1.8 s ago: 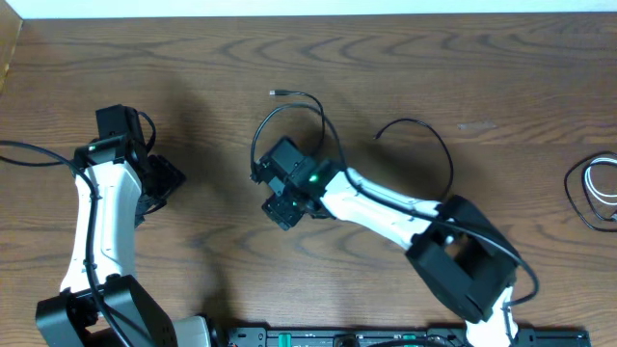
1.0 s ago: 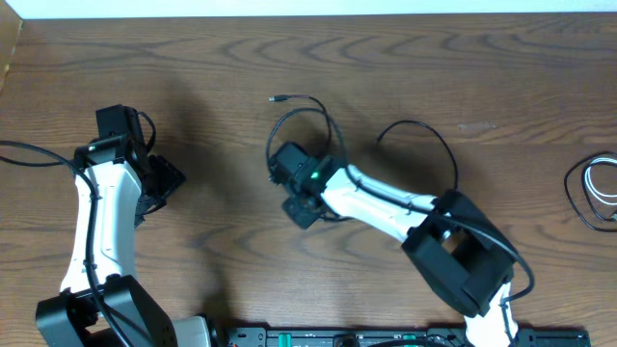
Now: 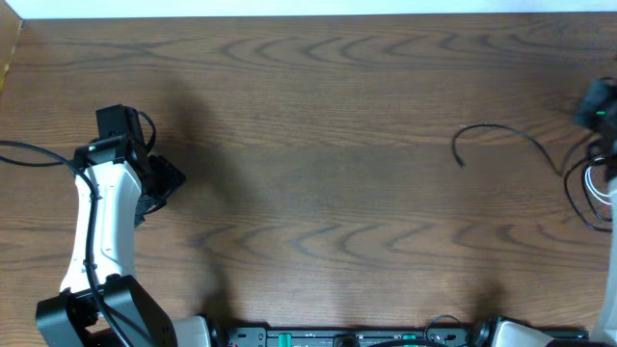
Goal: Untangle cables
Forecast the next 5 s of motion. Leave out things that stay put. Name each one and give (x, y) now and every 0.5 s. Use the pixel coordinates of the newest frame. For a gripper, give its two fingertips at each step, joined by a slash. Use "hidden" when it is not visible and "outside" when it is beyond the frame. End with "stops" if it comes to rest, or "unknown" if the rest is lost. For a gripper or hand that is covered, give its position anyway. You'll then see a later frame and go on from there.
black USB cable: (540, 147) (576, 144) (579, 130) (574, 143) (573, 154) stops
robot's left gripper: (140, 212)/(169, 185) (143, 212)/(171, 185) (143, 212)/(171, 185) (143, 212)/(171, 185) (149, 205)/(177, 178) (207, 167)/(240, 152) (221, 190)/(258, 188) (208, 221)/(247, 218) (196, 229)/(237, 225) (180, 238)/(223, 235) (180, 238)/(223, 235)
robot's right gripper: outside outside outside outside outside (524, 90)/(560, 106) (426, 137)/(472, 134) (414, 188)/(459, 185) (418, 197)/(465, 190) (430, 195)/(481, 185) (430, 197)/(481, 187)

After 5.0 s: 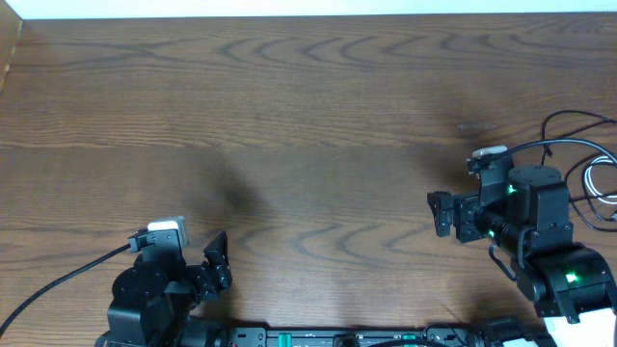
robot's left gripper: (180, 238)/(223, 235) (180, 238)/(223, 235) (180, 238)/(224, 235) (180, 238)/(224, 235) (180, 238)/(224, 235) (180, 238)/(224, 235) (180, 238)/(224, 235) (180, 238)/(224, 235) (180, 238)/(224, 235) (178, 226)/(219, 221) (165, 192)/(206, 186)
robot's right gripper: (430, 197)/(481, 187) (447, 189)/(503, 178) (462, 179)/(523, 171) (469, 183)/(529, 178) (465, 193)/(519, 193) stops

